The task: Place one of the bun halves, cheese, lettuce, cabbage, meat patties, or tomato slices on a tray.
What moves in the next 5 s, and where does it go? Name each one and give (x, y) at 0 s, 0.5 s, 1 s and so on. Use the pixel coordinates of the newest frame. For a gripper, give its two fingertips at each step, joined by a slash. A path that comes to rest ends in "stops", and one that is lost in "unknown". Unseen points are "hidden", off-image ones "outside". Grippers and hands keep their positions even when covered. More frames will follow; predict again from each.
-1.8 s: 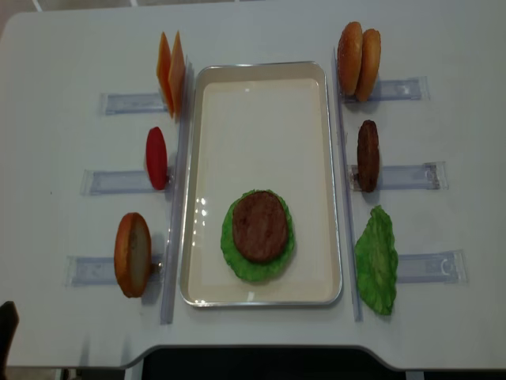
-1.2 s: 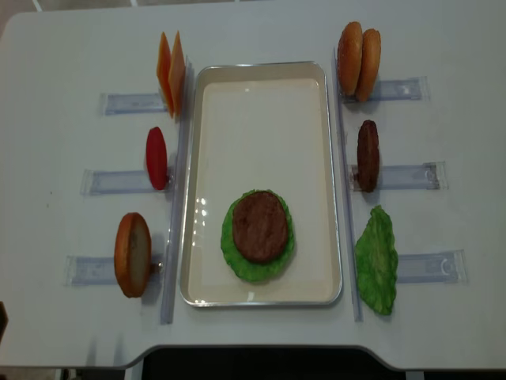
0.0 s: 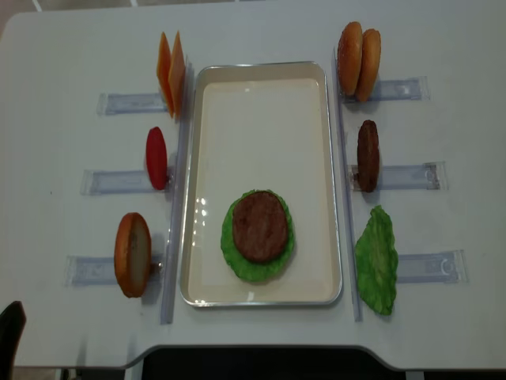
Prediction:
black gripper: (0, 313)/(19, 302) (0, 313)/(21, 302) (0, 292)/(13, 286) (0, 195)/(8, 191) (1, 105)/(18, 102) (3, 26)/(43, 25) outside outside (64, 17)/(111, 13) (111, 28)/(157, 25) (150, 43)/(194, 37)

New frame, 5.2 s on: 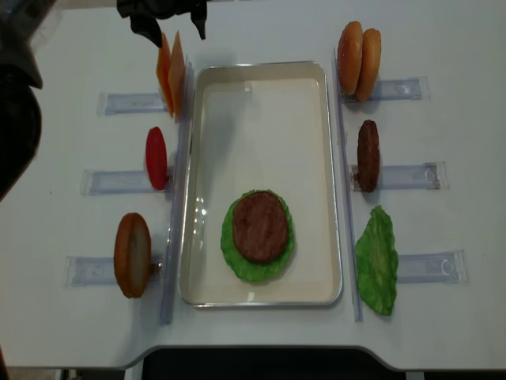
black gripper: (160, 47)/(203, 39) (164, 47)/(207, 39) (174, 68)/(213, 59) (175, 76)/(199, 72) (175, 77)/(199, 73) (173, 78)/(198, 75) (170, 78)/(194, 75) (171, 81)/(194, 77) (174, 84)/(189, 81) (175, 82)/(182, 82) (173, 72)/(180, 71)

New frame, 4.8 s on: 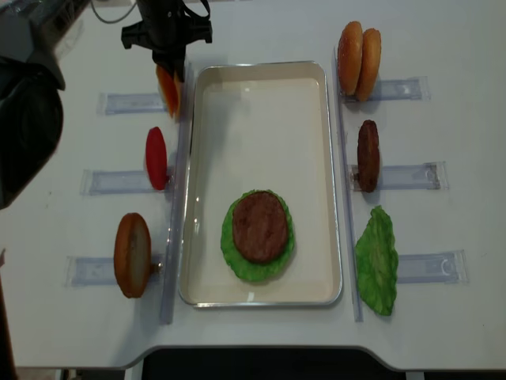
orange cheese slice: (176, 81) (178, 56) (172, 43) (179, 52) (187, 61) (204, 108) (229, 180) (242, 196) (256, 211) (257, 217) (256, 218)
black gripper: (175, 82)/(182, 82) (170, 56)/(178, 56) (164, 43)/(172, 42) (171, 57)/(178, 55) (178, 70)/(184, 68) (194, 120)/(201, 118) (217, 194)/(224, 192) (231, 207)/(238, 204) (245, 220)/(252, 217) (246, 227)/(252, 224) (244, 229)/(251, 226)

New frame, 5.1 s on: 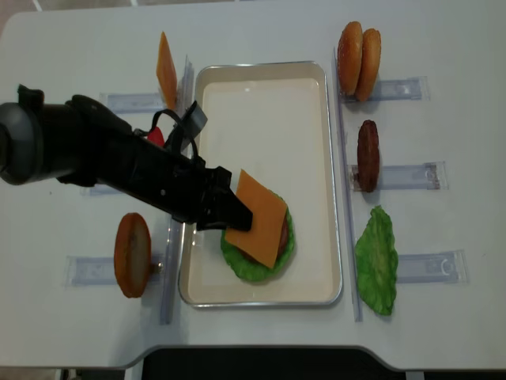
orange cheese slice: (255, 218) (254, 219) (251, 229) stops
black gripper: (244, 229)/(251, 226) (240, 230)/(251, 224) (224, 243)/(251, 233) (203, 235)/(232, 227) (152, 199)/(187, 199) (123, 178)/(163, 183) (87, 168)/(119, 172) (48, 159)/(68, 160) (9, 151)/(18, 148) (7, 221)/(23, 214) (16, 310)/(47, 294)

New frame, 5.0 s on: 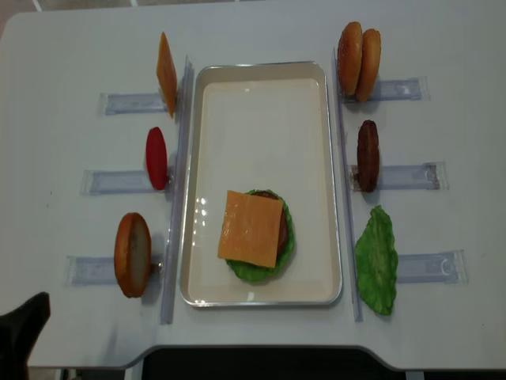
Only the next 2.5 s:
black gripper: (16, 310)/(47, 294) (10, 330)/(41, 306) (5, 336)/(37, 309) stops

